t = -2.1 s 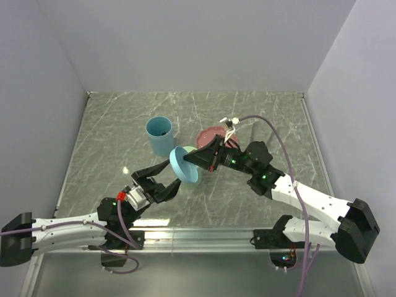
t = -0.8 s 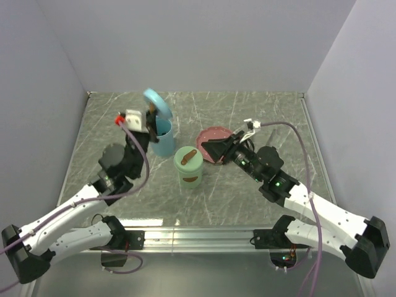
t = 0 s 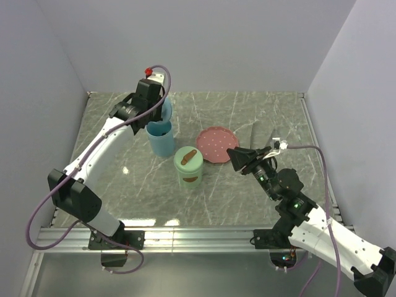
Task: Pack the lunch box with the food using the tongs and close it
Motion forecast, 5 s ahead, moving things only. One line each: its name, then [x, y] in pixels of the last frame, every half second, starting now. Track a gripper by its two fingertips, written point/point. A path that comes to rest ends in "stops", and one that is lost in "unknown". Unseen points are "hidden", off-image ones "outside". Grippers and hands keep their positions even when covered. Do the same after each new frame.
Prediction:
blue lid with brown strap: [161, 111] [159, 121] [155, 124] [158, 123] [161, 121] [164, 119] [165, 118] [167, 117] stops
blue cylindrical container: [160, 137] [161, 137] [161, 137] [163, 134] [165, 131] [167, 129] [168, 128] stops
robot's left gripper: [154, 113]/[156, 113] [153, 123]/[155, 123] [149, 125]/[151, 126] [150, 125]/[152, 126] [153, 120]/[155, 121] [160, 116]/[162, 116] [161, 113]/[164, 114] [163, 108]/[168, 110] [165, 110]/[169, 112] [166, 110]/[170, 112] [173, 110]/[177, 112]
robot's right gripper: [228, 148]/[235, 147] [232, 151]/[239, 150] [232, 152]/[238, 151] [233, 153]/[239, 152] [228, 155]/[235, 154] [227, 155]/[234, 154] [222, 157]/[229, 156] [220, 158]/[227, 157] stops

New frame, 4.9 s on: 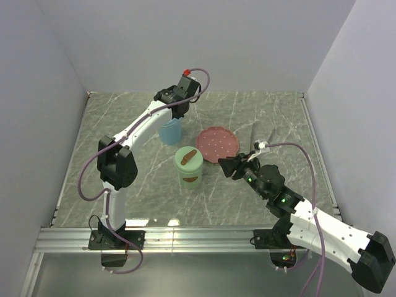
blue lid with brown strap: [169, 116] [171, 118] [173, 120] [174, 122] [174, 122] [174, 123] stops
blue cylindrical container: [170, 127] [172, 130] stops
robot's left gripper: [170, 110]/[174, 112] [176, 110]/[180, 112] [176, 111]/[180, 112] [170, 114]/[175, 115] [156, 97]/[162, 98] [147, 120]/[154, 119] [148, 117]/[155, 117] [148, 118]/[154, 117] [149, 118]/[155, 117] [149, 119]/[155, 118] [153, 122]/[159, 121]
robot's right gripper: [219, 159]/[226, 157] [219, 159]/[226, 157] [216, 159]/[223, 158] [209, 152]/[216, 150] [189, 134]/[196, 130] [173, 124]/[179, 120] [172, 120]/[178, 116] [173, 123]/[178, 119] [173, 123]/[175, 121] stops

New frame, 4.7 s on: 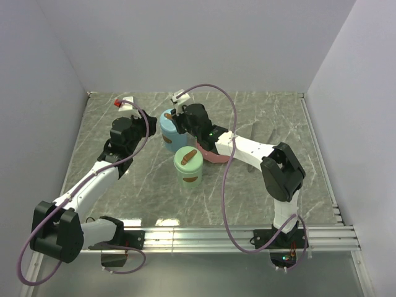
blue lid with brown strap: [173, 121] [172, 119] [172, 117] [172, 116] [172, 115] [170, 113] [170, 116] [166, 126] [161, 139] [161, 152] [160, 155]
blue cylindrical container: [174, 132] [173, 132] [172, 129] [173, 128] [173, 127] [171, 125] [171, 128] [168, 138] [163, 151] [163, 163] [162, 165]
robot's right gripper: [173, 120]/[175, 119] [172, 119]/[175, 117] [173, 115]/[176, 115] [174, 115]/[176, 115] [173, 113]/[175, 113] [171, 113]/[173, 112] [170, 114]/[172, 114] [168, 126]/[170, 125] [165, 142]/[166, 141] [163, 154]/[165, 152] [159, 161]/[166, 153]

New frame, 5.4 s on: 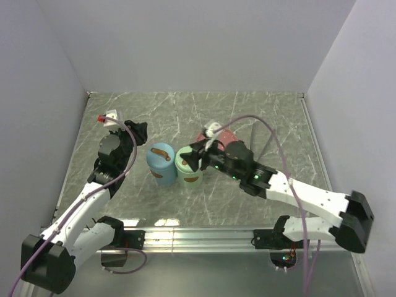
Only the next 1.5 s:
robot's left gripper: [139, 124]/[145, 123] [112, 136]/[119, 132] [104, 141]/[116, 134] [106, 143]/[118, 135]
robot's right gripper: [180, 154]/[189, 145] [243, 138]/[254, 139] [274, 137]/[284, 142] [273, 138]/[283, 143]

